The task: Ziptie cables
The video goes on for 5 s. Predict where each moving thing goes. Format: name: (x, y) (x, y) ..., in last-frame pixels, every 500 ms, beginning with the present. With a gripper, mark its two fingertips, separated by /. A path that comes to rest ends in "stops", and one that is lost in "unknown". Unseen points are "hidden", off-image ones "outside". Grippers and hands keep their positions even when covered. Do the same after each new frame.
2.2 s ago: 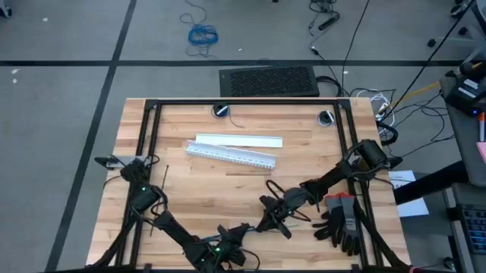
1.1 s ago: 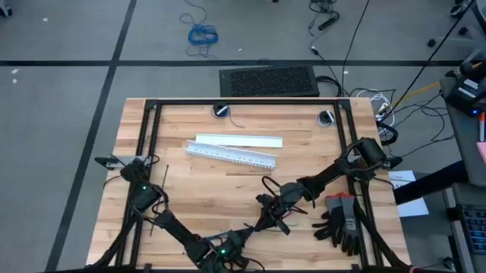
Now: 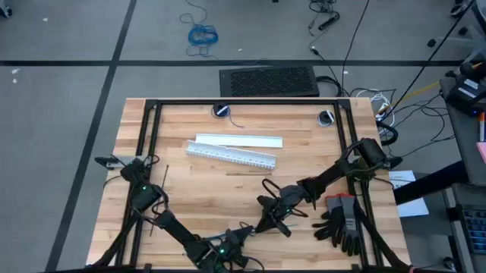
multicolored wire bundle: (245, 231) (245, 231) (245, 232) (245, 233) (245, 234) (245, 234) (245, 236) (245, 237) (246, 239) stops
black zip tie: (246, 227) (245, 227) (243, 227) (243, 231) (243, 236) (242, 238) (244, 239) (245, 243) (245, 247) (245, 249) (245, 251)
left gripper: (252, 226)/(254, 228) (251, 227)/(253, 229) (250, 226)/(252, 228) (248, 225)/(250, 227) (249, 224)/(251, 226) (252, 224)/(254, 227) (251, 225)/(253, 227) (253, 233)/(255, 235) (260, 238)/(262, 240) (257, 238)/(259, 240) (249, 234)/(251, 236)
right gripper: (254, 231)/(255, 233) (255, 231)/(257, 234) (256, 231)/(258, 234) (257, 227)/(261, 232) (265, 234)/(269, 241) (267, 243)/(269, 251) (268, 244)/(271, 252) (273, 252)/(277, 259) (270, 257)/(274, 265) (270, 262)/(274, 269) (273, 266)/(277, 271)

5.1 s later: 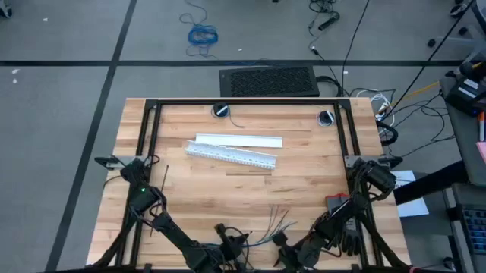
right gripper: (273, 266)/(278, 271) (263, 270)/(267, 271) (255, 271)/(259, 271) (254, 271)/(257, 271) (254, 271)/(257, 271) (254, 271)/(256, 271) (254, 271)/(256, 271) (254, 271)/(256, 271) (255, 268)/(256, 271) (258, 259)/(260, 261) (254, 253)/(257, 255)

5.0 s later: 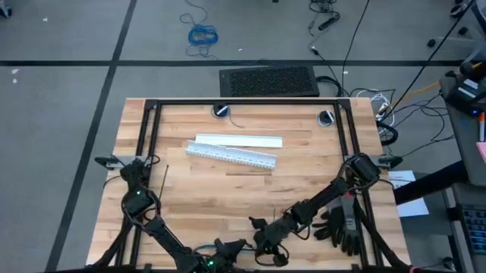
right gripper: (254, 253)/(257, 255) (254, 253)/(257, 254) (254, 252)/(256, 253) (253, 249)/(255, 251) (252, 246)/(254, 247) (252, 242)/(254, 244) (250, 242)/(253, 244) (249, 241)/(251, 243) (252, 244)/(254, 246) (252, 245)/(254, 246) (246, 233)/(248, 234)

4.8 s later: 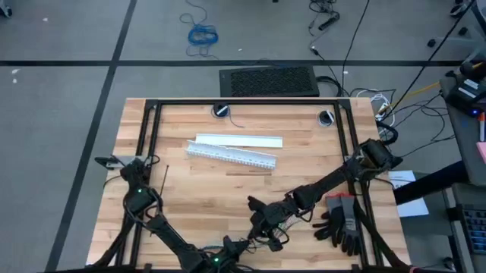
multicolored wire bundle: (245, 243) (245, 243) (245, 241) (244, 239) (243, 237) (242, 232) (241, 231) (241, 231) (242, 232) (242, 236) (242, 237)
black zip tie: (246, 243) (246, 238) (245, 232) (241, 228) (239, 226) (238, 224) (237, 223) (237, 220) (240, 215) (243, 212) (245, 208)
left gripper: (249, 240)/(251, 243) (247, 238)/(248, 241) (242, 234)/(244, 236) (236, 228)/(240, 234) (235, 225)/(242, 236) (236, 218)/(243, 227) (234, 215)/(239, 221) (237, 219)/(238, 221) (234, 227)/(236, 229) (233, 231)/(234, 234) (234, 226)/(238, 234)
right gripper: (248, 238)/(250, 240) (243, 225)/(245, 227) (240, 215)/(242, 216) (239, 211)/(240, 213) (237, 208)/(239, 209) (239, 208)/(239, 210) (239, 210)/(240, 212) (240, 207)/(241, 208) (245, 196)/(246, 197) (252, 187)/(253, 189) (266, 188)/(267, 197)

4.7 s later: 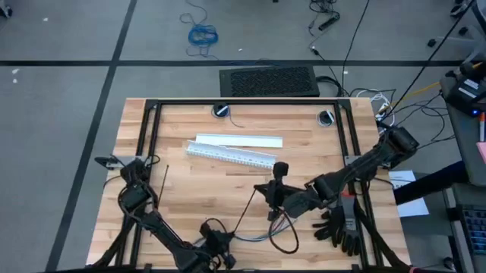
multicolored wire bundle: (242, 237) (242, 237) (241, 237) (241, 237) (240, 236) (241, 220) (244, 192) (248, 170) (255, 156) (260, 146) (262, 142)
black zip tie: (245, 212) (246, 206) (244, 206) (243, 205) (241, 203) (243, 187) (248, 165) (253, 152) (260, 147) (267, 137) (276, 132)
left gripper: (233, 232)/(235, 234) (234, 222)/(241, 234) (210, 231)/(218, 239) (206, 230)/(213, 236) (206, 233)/(210, 236) (209, 216)/(212, 219) (222, 185)/(225, 188) (234, 158)/(237, 160) (251, 141)/(254, 143) (257, 126)/(260, 128) (257, 121)/(260, 123)
right gripper: (254, 186)/(254, 187) (275, 189)/(275, 204) (267, 234)/(269, 248) (259, 233)/(261, 242) (258, 235)/(260, 239) (261, 222)/(263, 225) (263, 203)/(265, 206) (270, 186)/(272, 192) (295, 155)/(290, 165) (276, 155)/(269, 166) (276, 138)/(272, 153)

